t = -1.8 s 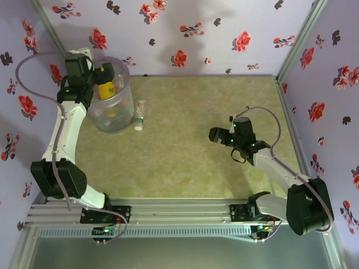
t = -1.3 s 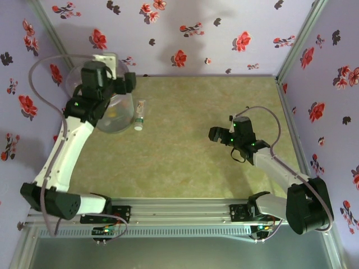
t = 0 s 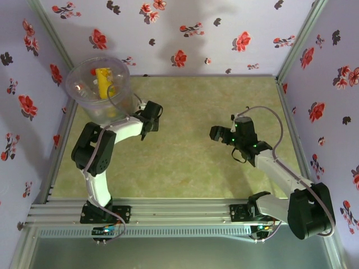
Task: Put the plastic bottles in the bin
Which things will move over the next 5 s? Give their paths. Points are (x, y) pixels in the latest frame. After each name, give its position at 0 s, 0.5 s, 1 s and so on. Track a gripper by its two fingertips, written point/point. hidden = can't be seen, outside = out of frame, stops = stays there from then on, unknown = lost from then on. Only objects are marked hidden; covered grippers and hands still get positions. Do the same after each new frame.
clear bottle with white cap and green label: (140, 115) (140, 115) hidden (160, 137) (160, 137) (158, 138) (155, 140) (155, 140) (155, 139) (142, 124) (110, 87)
robot's left gripper: (136, 122)/(151, 123) (137, 122)/(146, 122) (150, 135)/(159, 136) (146, 141)/(164, 141) (143, 123)/(162, 119) (144, 128)/(162, 123) (147, 129)/(164, 125) (147, 138)/(163, 137) (149, 136)/(161, 135) (153, 99)/(165, 99) (105, 45)/(120, 43)

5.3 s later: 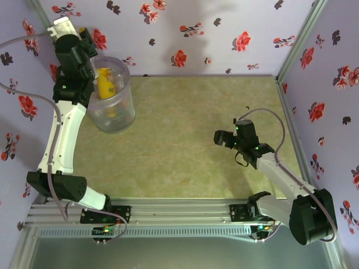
clear bottle with white cap and green label: (91, 65) hidden hidden hidden (94, 94) (94, 94) (94, 94) (111, 92) (135, 93) (146, 94) (146, 94)
translucent plastic bin: (102, 94) (102, 94) (102, 94) (103, 94) (103, 95) (103, 95) (103, 95) (124, 94) (150, 95) (161, 96) (161, 96)
yellow bottle: (105, 83) (106, 83) (107, 82) (106, 83) (105, 83) (104, 83) (104, 83) (125, 84) (151, 86) (163, 87) (163, 87)
robot's left gripper: (64, 37)/(79, 31) (77, 68)/(90, 63) (82, 81)/(94, 76) (83, 86)/(99, 79) (73, 74)/(96, 65) (38, 77)/(54, 67) (60, 88)/(72, 80) (85, 83)/(95, 76) (129, 72)/(139, 67) (126, 75)/(143, 67) (81, 108)/(102, 100)
robot's right gripper: (219, 135)/(237, 138) (219, 135)/(238, 138) (219, 136)/(238, 138) (219, 136)/(237, 138) (219, 136)/(237, 138) (219, 136)/(237, 138) (219, 136)/(237, 139) (218, 136)/(237, 138) (219, 135)/(238, 138) (224, 132)/(243, 135) (244, 124)/(264, 129)

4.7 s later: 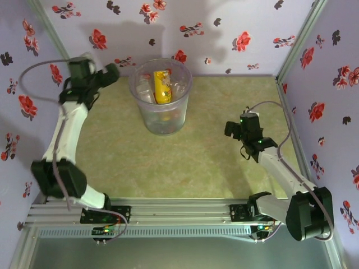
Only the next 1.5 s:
robot's left gripper: (96, 79)/(115, 70) (88, 129)/(107, 122) (90, 131)/(109, 125) (96, 129)/(115, 126)
robot's right gripper: (232, 126)/(252, 130) (246, 126)/(265, 130) (245, 121)/(264, 125) (247, 124)/(266, 129)

